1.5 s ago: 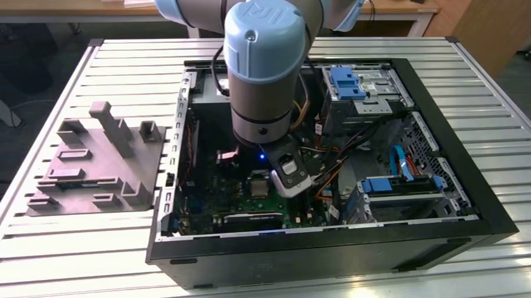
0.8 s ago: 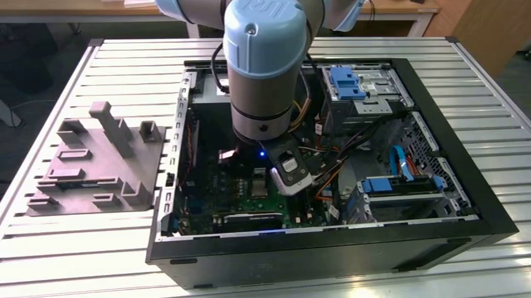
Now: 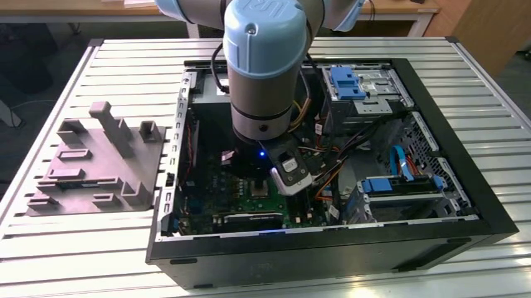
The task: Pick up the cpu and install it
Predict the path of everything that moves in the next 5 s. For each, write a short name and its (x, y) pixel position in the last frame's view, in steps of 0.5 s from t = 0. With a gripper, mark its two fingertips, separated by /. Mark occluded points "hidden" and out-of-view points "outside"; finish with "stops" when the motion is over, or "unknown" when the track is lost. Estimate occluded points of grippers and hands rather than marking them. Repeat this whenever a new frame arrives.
gripper: (263, 186)/(261, 186) (262, 186)/(262, 186) (262, 186)/(262, 186) (262, 186)/(262, 186) (262, 185)/(262, 185) (262, 180)/(262, 180) (262, 175)/(262, 175) stops

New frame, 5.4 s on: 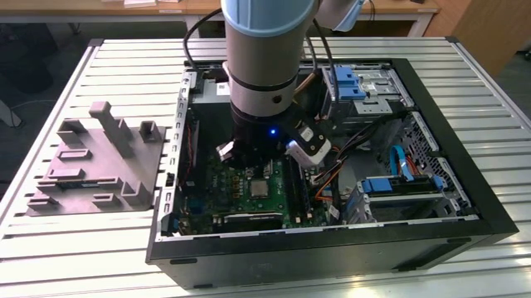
gripper: (260, 174)/(260, 175) (260, 175)/(260, 175) (260, 175)/(259, 175) (259, 175)/(259, 176) (261, 173)/(260, 173) (268, 171)/(268, 171) (276, 170)/(275, 170) stops

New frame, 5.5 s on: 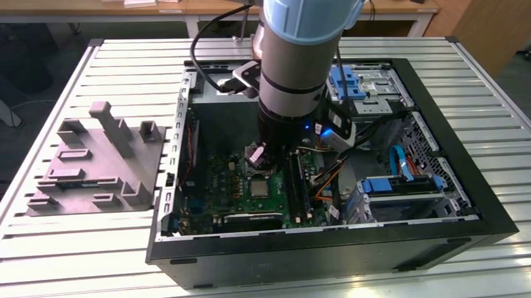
gripper: (277, 170)/(277, 170) (277, 170)/(277, 171) (281, 168)/(281, 168) (282, 165)/(282, 165) (284, 161)/(284, 161) (285, 156)/(285, 156) stops

